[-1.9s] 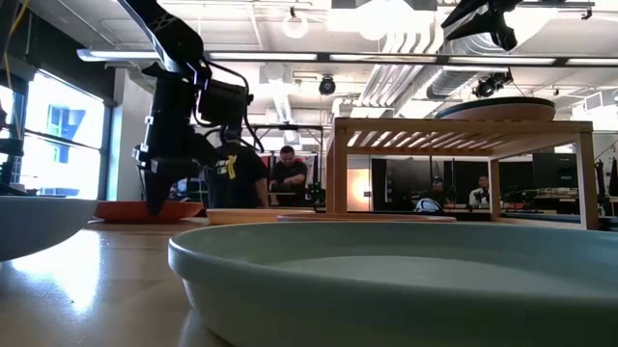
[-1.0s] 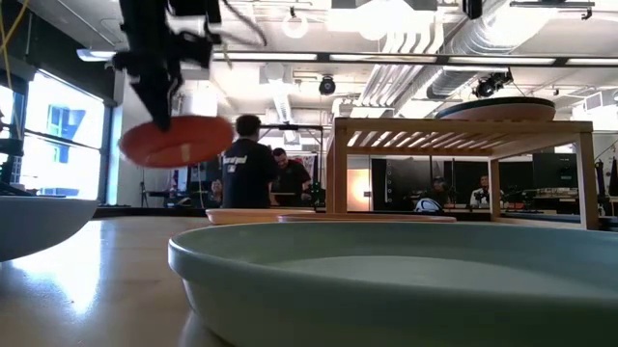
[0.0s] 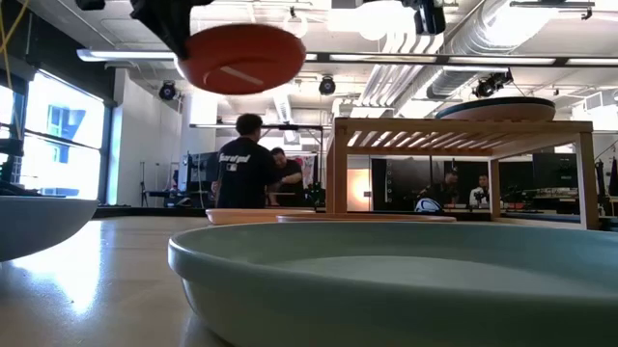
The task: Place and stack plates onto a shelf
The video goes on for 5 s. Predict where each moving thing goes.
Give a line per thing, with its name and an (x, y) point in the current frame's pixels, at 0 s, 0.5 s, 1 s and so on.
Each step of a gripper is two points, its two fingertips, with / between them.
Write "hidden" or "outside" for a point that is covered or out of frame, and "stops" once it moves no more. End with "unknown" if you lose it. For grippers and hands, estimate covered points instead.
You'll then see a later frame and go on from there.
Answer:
red plate: (241, 59) (250, 70) (258, 73) (271, 62) (279, 60) (286, 64) (289, 67) (286, 68) (297, 79) (330, 54) (378, 47)
robot's left gripper: (189, 60)/(189, 60) (189, 83)/(189, 83) (190, 76)/(190, 76) (209, 66)/(209, 67) (213, 65)/(212, 65) (217, 64)/(214, 66) (223, 66)/(216, 68) (224, 69)/(211, 71) (229, 67)/(216, 69) (226, 42)/(218, 44) (230, 39)/(225, 43)
robot's right gripper: outside (338, 25)/(345, 39) (331, 54)/(340, 67) (335, 63)/(344, 75) (340, 71)/(341, 72) (345, 77)/(346, 77) (347, 78)/(347, 78) (346, 77)/(346, 77) (362, 91)/(362, 91) (387, 78)/(387, 78) (424, 61)/(424, 61)

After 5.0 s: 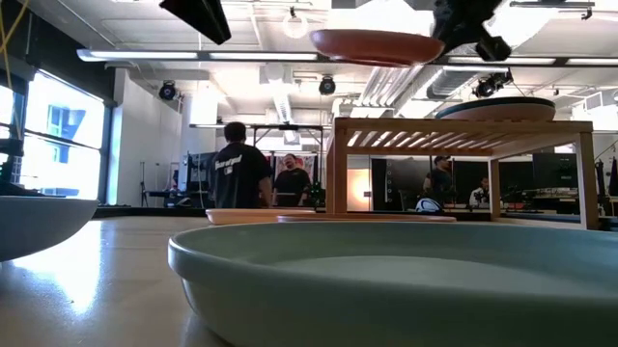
red plate: (378, 47) (434, 64) (454, 73) (474, 82) (494, 92) (495, 95) (500, 94) (502, 96) (496, 102) stops
robot's left gripper: (230, 39)/(225, 43) (232, 56)/(229, 60) (229, 68)/(228, 72) (223, 77)/(224, 81) (221, 81)/(222, 85) (221, 81)/(222, 85) (221, 81)/(222, 85) (221, 81)/(222, 85) (223, 82)/(224, 86) (221, 89)/(222, 89) (194, 86)/(191, 80)
robot's right gripper: (424, 61)/(424, 61) (477, 67)/(477, 67) (507, 73)/(507, 73) (526, 76)/(526, 76) (544, 81)/(544, 81) (540, 89)/(540, 89) (545, 90)/(548, 90) (539, 89)/(553, 91) (528, 81)/(551, 86) (505, 57)/(524, 67) outside/(454, 19)

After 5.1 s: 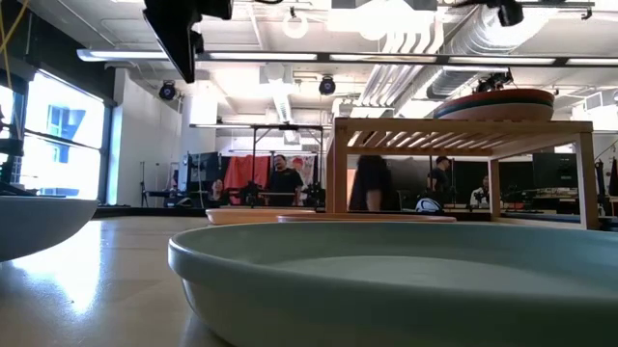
grey-blue plate: (15, 227) (15, 227) (15, 227) (15, 227) (15, 227) (17, 209) (22, 202) (36, 204) (108, 139) (228, 35) (243, 32)
robot's left gripper: (192, 83)/(188, 76) (136, 109)/(123, 103) (106, 121)/(90, 114) (98, 148)/(78, 142) (71, 195)/(44, 193) (57, 211)/(24, 211) (35, 236)/(18, 238) (31, 218)/(30, 218) (134, 131)/(134, 131) (224, 60)/(224, 60) (235, 41)/(235, 41)
robot's right gripper: outside/(445, 6) outside outside outside outside outside outside outside outside outside outside

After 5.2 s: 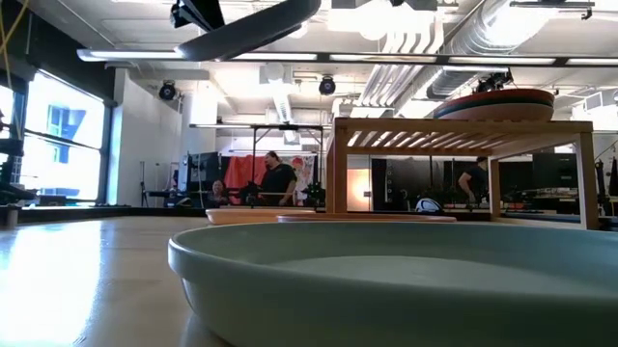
grey-blue plate: (249, 31) (233, 73) (242, 78) (261, 68) (273, 65) (278, 65) (289, 63) (324, 63) (377, 58) (430, 52) (469, 56)
robot's left gripper: (226, 42)/(226, 42) (205, 72)/(205, 72) (214, 77)/(214, 77) (231, 72)/(231, 71) (240, 68)/(240, 68) (240, 67)/(241, 66) (243, 66)/(247, 61) (240, 52)/(243, 45) (240, 53)/(243, 46) (240, 61)/(243, 55) (237, 67)/(241, 62)
robot's right gripper: outside (319, 3)/(327, 23) (307, 36)/(318, 52) (320, 49)/(332, 63) (323, 53)/(331, 61) (329, 58)/(329, 59) (337, 64)/(337, 64) (374, 57)/(374, 57) (441, 38)/(441, 38) (482, 34)/(482, 34) (499, 44)/(499, 44)

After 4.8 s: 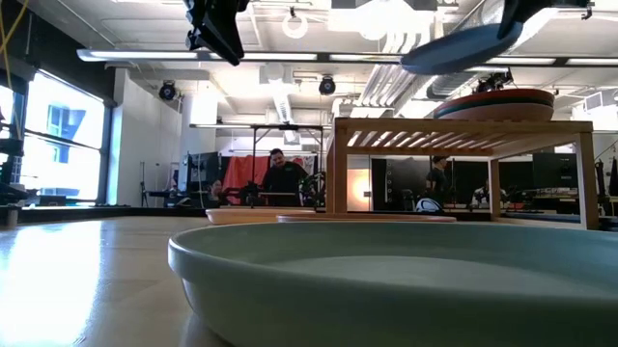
grey-blue plate: (462, 49) (480, 67) (491, 80) (496, 90) (499, 96) stops
robot's left gripper: (238, 65)/(242, 60) (237, 68)/(241, 62) (246, 63)/(250, 58) (246, 63)/(250, 58) (246, 63)/(250, 58) (246, 63)/(250, 58) (227, 75)/(230, 70) (222, 122)/(221, 119) (233, 156)/(229, 156) (237, 197)/(231, 200) (229, 221)/(224, 225)
robot's right gripper: (499, 39)/(499, 39) (527, 67)/(527, 67) (537, 91)/(537, 91) (537, 90)/(540, 91) (532, 78)/(546, 85) (543, 66)/(557, 73) (497, 38)/(506, 49) (452, 24)/(460, 38) (424, 9)/(431, 25) (421, 8)/(428, 24) (419, 7)/(426, 23)

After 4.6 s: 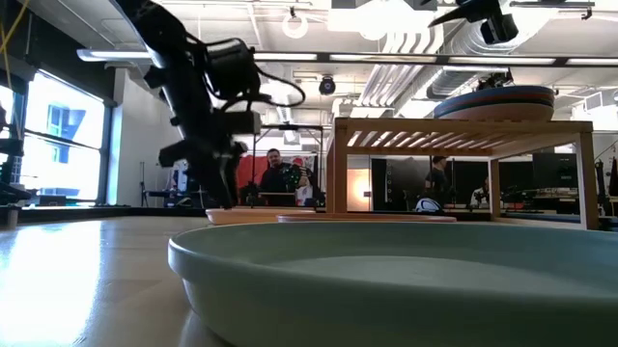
peach plate: (261, 217) (247, 215) (234, 214) (260, 127) (286, 40) (316, 34) (325, 71) (329, 75) (332, 79) stops
robot's left gripper: (236, 205)/(230, 208) (229, 222)/(224, 225) (213, 216)/(213, 216) (222, 125)/(222, 125) (271, 49)/(271, 49) (307, 52)/(307, 52) (307, 89)/(307, 89) (303, 95)/(303, 95) (297, 98)/(297, 98) stops
robot's right gripper: (420, 7)/(426, 23) (419, 8)/(426, 24) (418, 12)/(425, 27) (412, 21)/(420, 36) outside/(396, 2) outside outside (376, 29)/(382, 41) (373, 60)/(381, 71) (379, 72)/(379, 73) (383, 77)/(383, 77)

